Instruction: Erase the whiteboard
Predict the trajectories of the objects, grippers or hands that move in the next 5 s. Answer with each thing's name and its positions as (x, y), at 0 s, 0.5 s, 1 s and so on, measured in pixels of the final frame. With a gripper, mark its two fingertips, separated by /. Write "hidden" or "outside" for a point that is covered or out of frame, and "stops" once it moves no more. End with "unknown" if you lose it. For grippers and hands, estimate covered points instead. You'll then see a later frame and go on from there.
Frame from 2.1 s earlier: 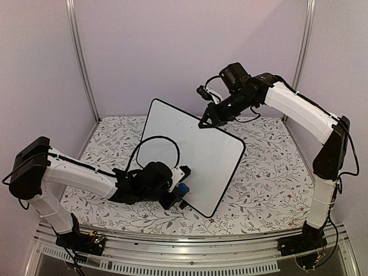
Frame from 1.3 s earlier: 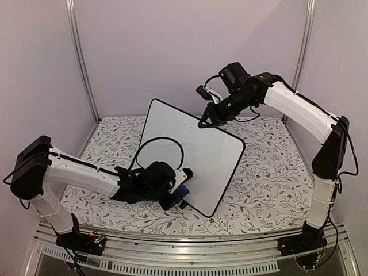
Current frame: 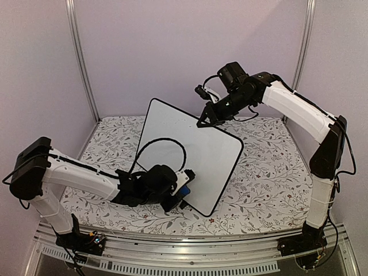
blue eraser: (183, 191) (186, 192) (185, 193) (183, 195) (180, 193) (181, 193) (184, 195) (173, 189) (152, 170) (136, 152) (146, 159)
robot's left gripper: (180, 192)/(182, 195) (181, 192)/(183, 194) (172, 194)/(174, 196) (177, 195)/(180, 198) (177, 191)/(179, 194) (174, 191)/(176, 194) (180, 195)/(182, 198) (167, 188)/(169, 191) (149, 169)/(151, 171) (134, 152)/(137, 153) (144, 160)/(146, 161)

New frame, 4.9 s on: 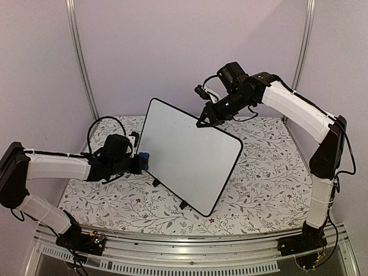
blue eraser: (144, 161) (151, 153) (160, 151) (146, 164) (158, 150) (162, 147) (148, 157) (137, 154) (119, 163) (110, 172) (109, 174)
robot's left gripper: (142, 161)/(144, 161) (150, 153)/(152, 153) (159, 152)/(161, 151) (145, 164)/(147, 163) (159, 149)/(161, 148) (161, 146)/(163, 145) (148, 160)/(150, 158) (135, 144)/(136, 142) (115, 164)/(119, 159) (110, 171)/(118, 163) (106, 159)/(116, 149)

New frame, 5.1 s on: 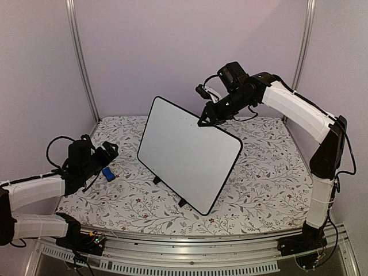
robot's left gripper: (103, 159)/(116, 146) (101, 158)/(114, 144) (100, 155)/(113, 143) (102, 151)/(117, 141) (119, 139)/(137, 138) (111, 140)/(131, 134) (104, 138)/(127, 133) (132, 148)/(155, 148) (134, 169)/(155, 168) (135, 183)/(154, 184) (137, 184)/(155, 185)
robot's right gripper: (199, 125)/(200, 125) (198, 127)/(204, 126) (197, 129)/(207, 127) (196, 128)/(209, 125) (209, 108)/(224, 105) (207, 103)/(224, 99) (209, 105)/(228, 100) (230, 116)/(250, 113) (233, 112)/(253, 111) (233, 109)/(252, 109) (232, 108)/(251, 108)

